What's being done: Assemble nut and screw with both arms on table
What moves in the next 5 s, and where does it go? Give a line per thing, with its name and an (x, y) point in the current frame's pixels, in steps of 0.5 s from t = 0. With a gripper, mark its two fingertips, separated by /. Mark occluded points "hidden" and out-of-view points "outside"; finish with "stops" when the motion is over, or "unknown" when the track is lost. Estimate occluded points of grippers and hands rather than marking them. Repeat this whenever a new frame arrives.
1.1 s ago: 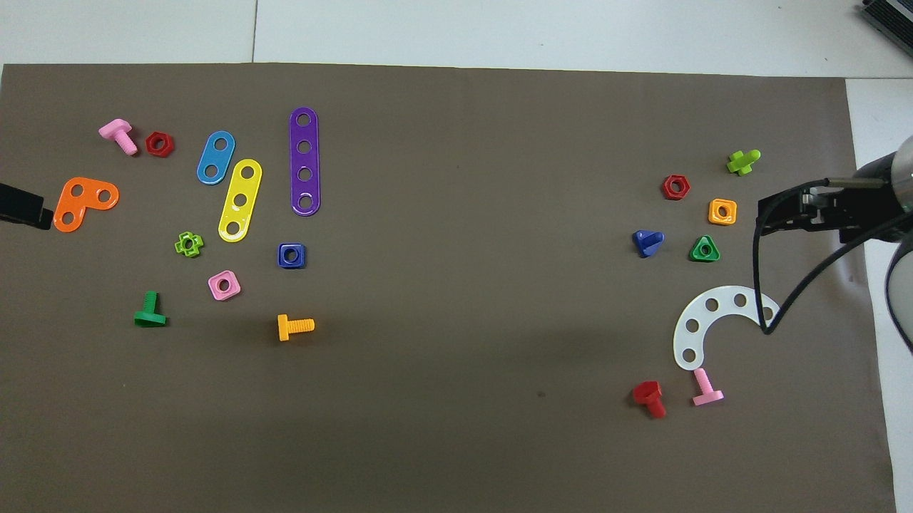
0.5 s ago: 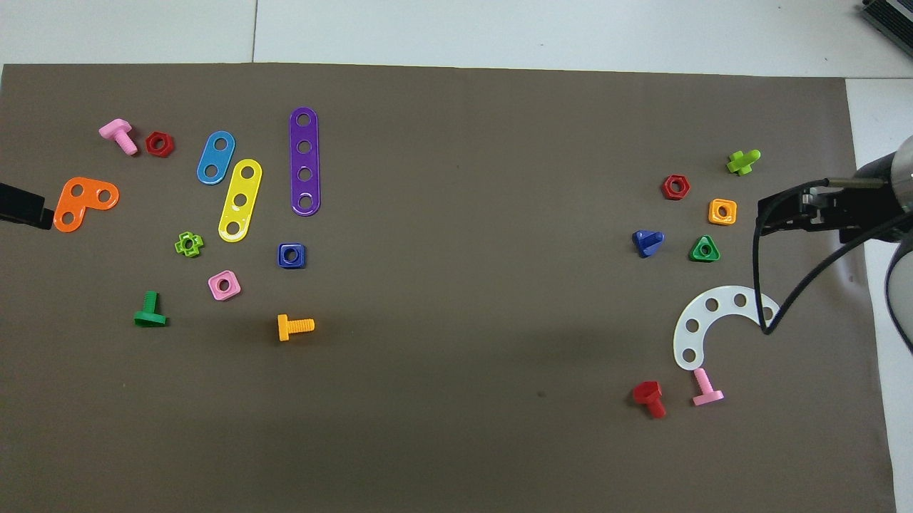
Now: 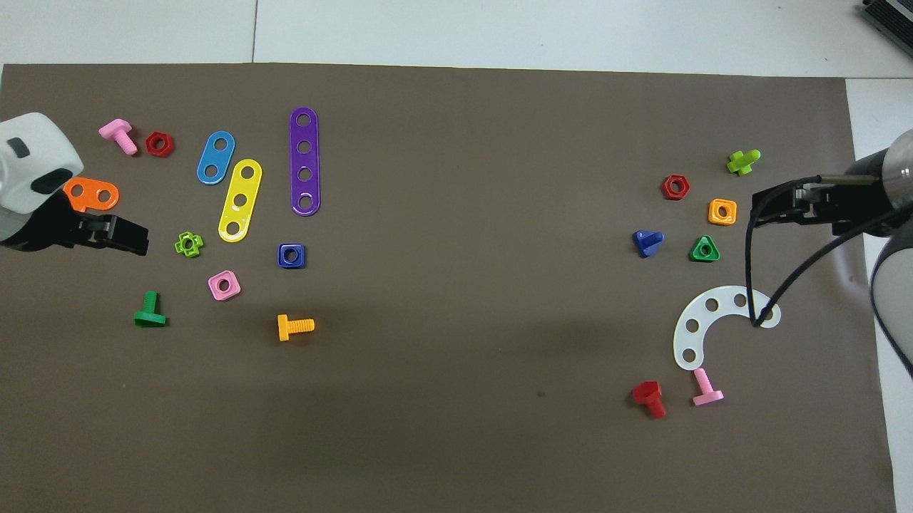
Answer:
blue square nut: (291, 255) (291, 255) (291, 255) (291, 255) (291, 255) (290, 252) (288, 247) (283, 231) (308, 227) (364, 230) (419, 238)
blue triangular-head screw: (648, 242) (648, 242) (648, 242) (648, 242) (648, 242) (608, 239) (546, 234) (489, 242) hidden (458, 256) (458, 256)
robot's left gripper: (138, 244)/(69, 238) (229, 242)/(173, 242) (284, 237)/(234, 243) (303, 237)/(259, 246) (310, 244)/(273, 251) (305, 252)/(282, 256) (301, 243)/(277, 246) (296, 223)/(270, 227) (300, 211)/(274, 216) (383, 226)/(357, 233) (450, 231)/(425, 239)
robot's right gripper: (837, 225)/(758, 218) (770, 235)/(708, 231) (723, 227)/(674, 225) (694, 227)/(653, 226) (671, 233)/(646, 233) (662, 230)/(652, 230) (565, 224)/(555, 221) (490, 236)/(481, 233) (487, 248)/(461, 240) (626, 213)/(571, 194) (801, 219)/(735, 205)

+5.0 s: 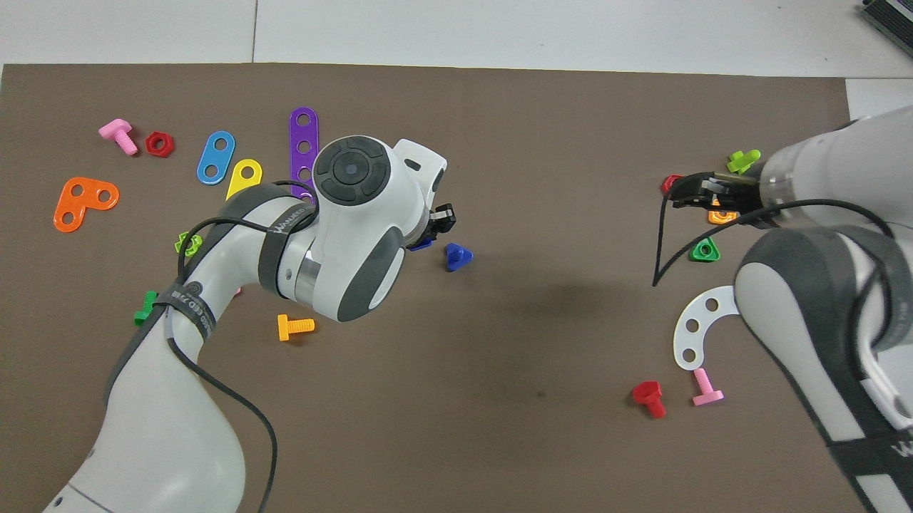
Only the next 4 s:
blue square nut: (419, 238) hidden hidden hidden (458, 269) stops
robot's left gripper: (446, 231)/(422, 239) (467, 236)/(443, 245) (475, 249)/(451, 257) (471, 252)/(448, 261) (466, 264)/(443, 272) (475, 250)/(428, 267) (388, 189)/(336, 207) (228, 196)/(165, 203) (138, 228)/(69, 230)
robot's right gripper: (792, 217)/(726, 203) (870, 230)/(793, 218) (868, 231)/(788, 225) (844, 236)/(765, 233) stops

